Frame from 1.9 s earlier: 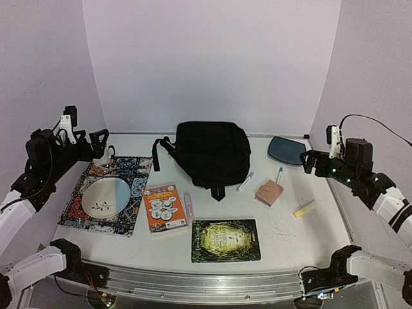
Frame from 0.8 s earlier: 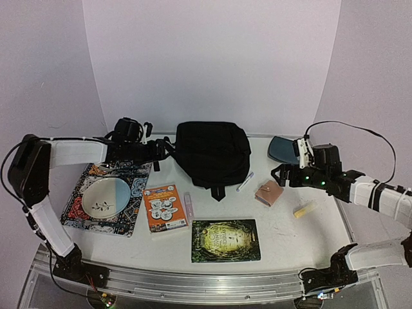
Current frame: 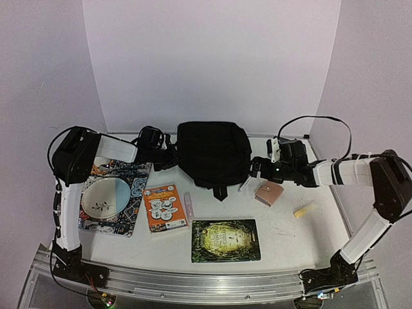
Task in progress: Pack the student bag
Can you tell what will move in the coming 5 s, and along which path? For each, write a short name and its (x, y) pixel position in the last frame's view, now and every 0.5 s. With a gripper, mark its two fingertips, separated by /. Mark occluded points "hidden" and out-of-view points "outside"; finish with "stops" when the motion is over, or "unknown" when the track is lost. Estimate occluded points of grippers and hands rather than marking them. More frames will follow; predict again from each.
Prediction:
black backpack: (212, 154) (213, 156) (223, 161) (233, 166) (238, 175) stops
left gripper: (183, 155)/(178, 163) (190, 154)/(188, 157) (204, 162)/(202, 165) (218, 170)/(216, 174) (222, 183)/(217, 190) (207, 177)/(199, 189) (202, 178)/(192, 191) (202, 181)/(191, 193) (203, 179)/(192, 193) (205, 178)/(192, 193) (206, 177)/(191, 194)
right gripper: (250, 161)/(252, 176) (238, 157)/(243, 166) (250, 152)/(254, 160) (264, 148)/(266, 154) (271, 158)/(275, 167) (267, 159)/(273, 172) (253, 171)/(263, 186) (228, 189)/(239, 200) (220, 194)/(232, 201) (212, 198)/(225, 203) (215, 198)/(224, 203)

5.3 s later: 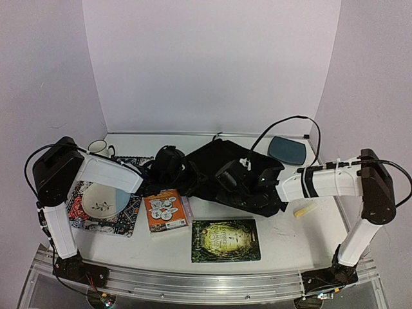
black backpack: (236, 176) (236, 176) (230, 173) (227, 169) (230, 171) (231, 174) (229, 173) (226, 172) (223, 168) (220, 171) (220, 172)
left gripper: (207, 177)/(191, 194) (207, 173)/(189, 190) (205, 161)/(191, 176) (199, 150)/(191, 159) (197, 145)/(189, 154) (193, 152)/(181, 164) (196, 163)/(185, 173) (196, 166)/(188, 174) (193, 154)/(186, 161) (184, 156)/(174, 168) (187, 166)/(175, 177)
right gripper: (217, 197)/(223, 202) (219, 198)/(224, 202) (228, 196)/(232, 200) (233, 198)/(236, 202) (220, 192)/(224, 196) (210, 191)/(214, 195) (212, 193)/(217, 197) (216, 192)/(221, 196) (221, 186)/(226, 191) (213, 186)/(218, 192) (211, 187)/(219, 195)

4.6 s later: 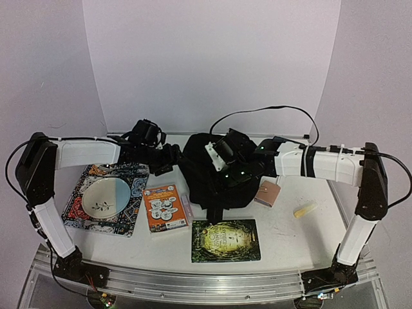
black backpack: (220, 171) (220, 172) (220, 173) (216, 171) (213, 170) (210, 169) (210, 169) (210, 169) (213, 169) (215, 170) (216, 171)
left gripper: (183, 157)/(173, 169) (188, 168)/(176, 178) (193, 178)/(179, 187) (187, 170)/(173, 180) (180, 162)/(167, 173) (177, 157)/(164, 170) (188, 171)/(176, 185) (195, 182)/(184, 194) (190, 185)/(184, 193) (187, 186)/(183, 192) (190, 189)/(186, 194)
right gripper: (211, 186)/(217, 192) (211, 187)/(220, 195) (212, 188)/(222, 198) (217, 185)/(227, 195) (223, 182)/(231, 191) (227, 180)/(235, 188) (227, 180)/(234, 187) (228, 179)/(235, 186) (240, 172)/(246, 178) (248, 168)/(253, 172) (243, 164)/(250, 172)

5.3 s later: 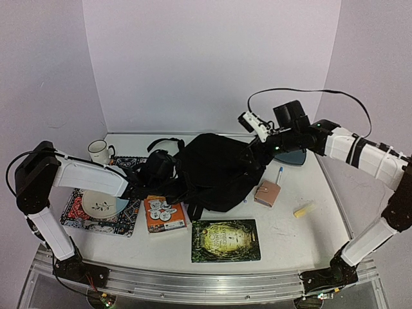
black backpack: (218, 172) (218, 172) (219, 172) (222, 168) (227, 170) (237, 175) stops
pink leather wallet: (267, 193) (267, 193) (267, 193) (267, 193) (267, 193) (274, 200) stops
white marker with blue cap: (279, 176) (279, 176) (279, 176) (279, 176) (279, 176) (288, 182) (289, 183) (289, 183) (289, 183) hidden hidden
left gripper: (193, 192)/(189, 196) (194, 190)/(190, 195) (195, 189)/(192, 194) (198, 189)/(194, 194) (202, 191)/(198, 195) (206, 192)/(203, 197) (202, 172)/(194, 179) (181, 173)/(170, 183) (162, 202)/(145, 211) (159, 207)/(140, 217) (156, 213)/(136, 223)
right gripper: (239, 158)/(248, 172) (224, 171)/(232, 181) (216, 174)/(224, 181) (235, 143)/(240, 148) (249, 140)/(253, 144) (259, 153)/(263, 156) (259, 142)/(267, 150) (242, 151)/(254, 161) (206, 179)/(219, 192) (191, 190)/(200, 203) (177, 202)/(181, 215)

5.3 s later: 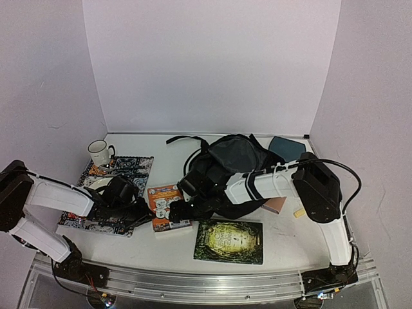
orange paperback book: (169, 209) (169, 209) (167, 209) (161, 208) (160, 208) (165, 204) (170, 201) (170, 197) (177, 176) (199, 149) (195, 150)
left gripper: (154, 216)/(134, 227) (156, 216)/(135, 228) (154, 217)/(135, 230) (156, 219)/(135, 231) (158, 219)/(137, 230) (162, 212)/(142, 225) (165, 203)/(147, 216) (168, 180)/(156, 193) (157, 141)/(149, 152) (159, 121)/(158, 125) (166, 128)/(164, 133)
right gripper: (169, 208)/(171, 221) (171, 207)/(174, 217) (174, 207)/(178, 212) (159, 206)/(165, 211) (154, 209)/(162, 213) (158, 208)/(166, 213) (164, 207)/(171, 212) (176, 204)/(181, 209) (189, 184)/(194, 189) (215, 159)/(220, 163) (216, 157)/(221, 161)

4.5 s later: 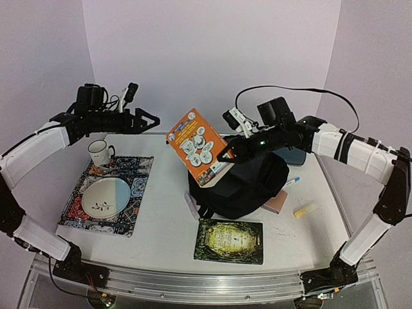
black backpack: (237, 175) (237, 175) (237, 175) (237, 175) (237, 175) (237, 175) (237, 175) (236, 172) (234, 168) (228, 167) (226, 169)
orange paperback book: (200, 147) (195, 150) (191, 152) (189, 152) (185, 152) (186, 151) (191, 150) (195, 153) (197, 164) (204, 165) (209, 164)
pink highlighter: (192, 206) (192, 206) (192, 206) (192, 206) (192, 206) (192, 206) (192, 206) (192, 206) (192, 206) (180, 206) (177, 206)
left gripper: (160, 120)/(158, 124) (166, 129)/(165, 133) (171, 137)/(169, 141) (173, 141)/(170, 145) (176, 143)/(173, 147) (178, 144)/(175, 148) (182, 143)/(178, 147) (186, 147)/(181, 151) (188, 157)/(181, 162) (194, 158)/(186, 163) (200, 158)/(192, 164)
right gripper: (217, 157)/(222, 161) (216, 157)/(221, 161) (215, 157)/(220, 161) (215, 156)/(219, 160) (224, 148)/(234, 154) (246, 137)/(259, 146) (254, 143)/(261, 151) (254, 139)/(259, 146) (244, 126)/(249, 134) (231, 128)/(236, 137) (228, 131)/(233, 140)

